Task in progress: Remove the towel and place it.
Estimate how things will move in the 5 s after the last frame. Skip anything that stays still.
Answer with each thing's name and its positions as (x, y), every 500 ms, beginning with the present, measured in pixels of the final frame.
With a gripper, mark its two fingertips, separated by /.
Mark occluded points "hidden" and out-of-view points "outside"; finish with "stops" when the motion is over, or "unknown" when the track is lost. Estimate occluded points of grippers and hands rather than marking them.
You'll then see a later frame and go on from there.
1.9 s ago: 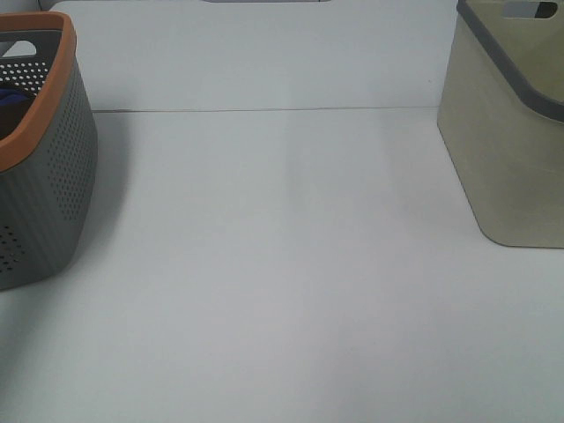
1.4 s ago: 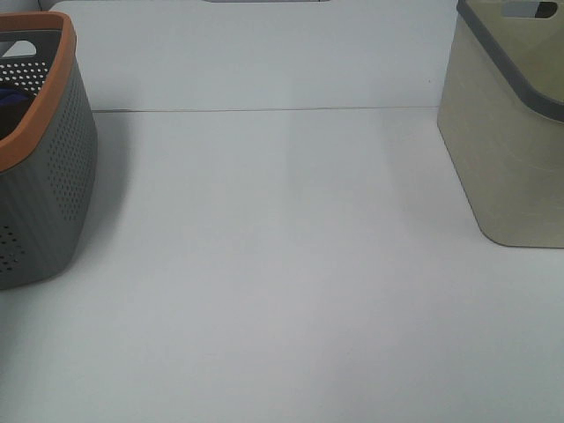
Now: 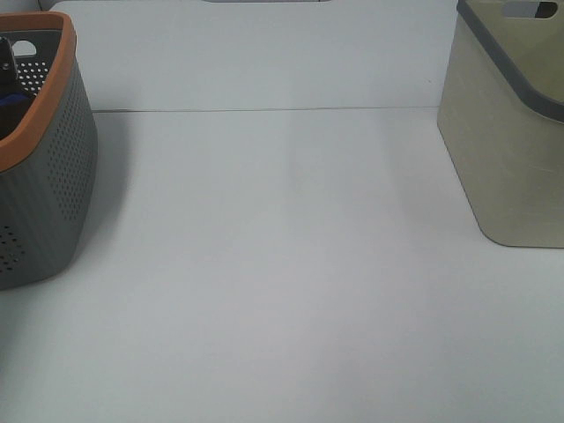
brown towel: (9, 119) (9, 119) (9, 116) (9, 103) (11, 88) hidden (95, 33) (256, 50) (326, 70) (329, 75) (331, 72)
right gripper: outside outside outside outside outside outside outside (546, 80)/(510, 111) (456, 52)/(409, 86) (375, 75)/(333, 112) (340, 94)/(295, 138)

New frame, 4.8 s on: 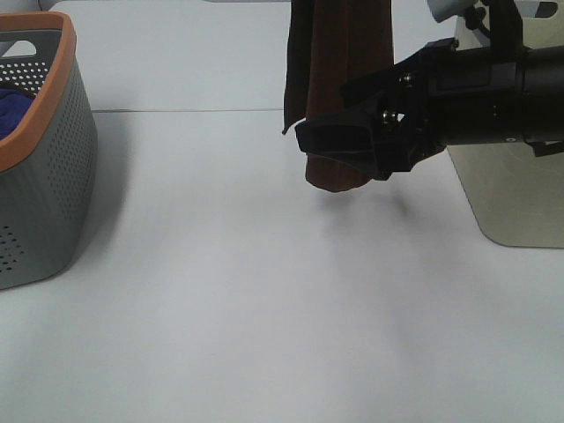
brown towel: (340, 71) (321, 75) (336, 75) (330, 77) (326, 76) (323, 75) (314, 92) (308, 85) (300, 65) (291, 41) (282, 49)
right gripper: (342, 95)/(297, 137) (336, 94)/(292, 139) (328, 95)/(273, 138) (319, 106)/(279, 142) (305, 117)/(281, 141) (292, 131)/(287, 138) (359, 155)/(363, 163) (420, 86)/(424, 92) (421, 14)/(425, 20) outside outside

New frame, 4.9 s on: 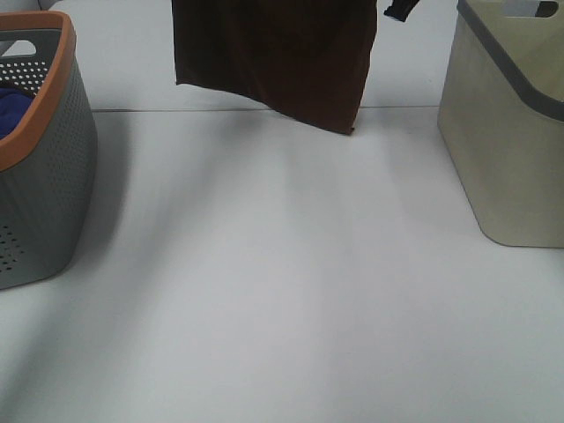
brown towel: (282, 31) (281, 99) (280, 149) (281, 172) (289, 202) (292, 219) (292, 229) stops
left gripper: outside outside (170, 138)/(175, 139) (163, 200)/(169, 202) (154, 241)/(159, 243) (156, 247)/(168, 257) (164, 228)/(189, 252) (181, 120)/(231, 156) outside outside outside
right gripper: outside outside (399, 138)/(404, 141) (395, 177)/(401, 180) (410, 264)/(419, 268) (401, 269)/(424, 272) (377, 235)/(422, 235) (352, 107)/(413, 113) outside outside outside

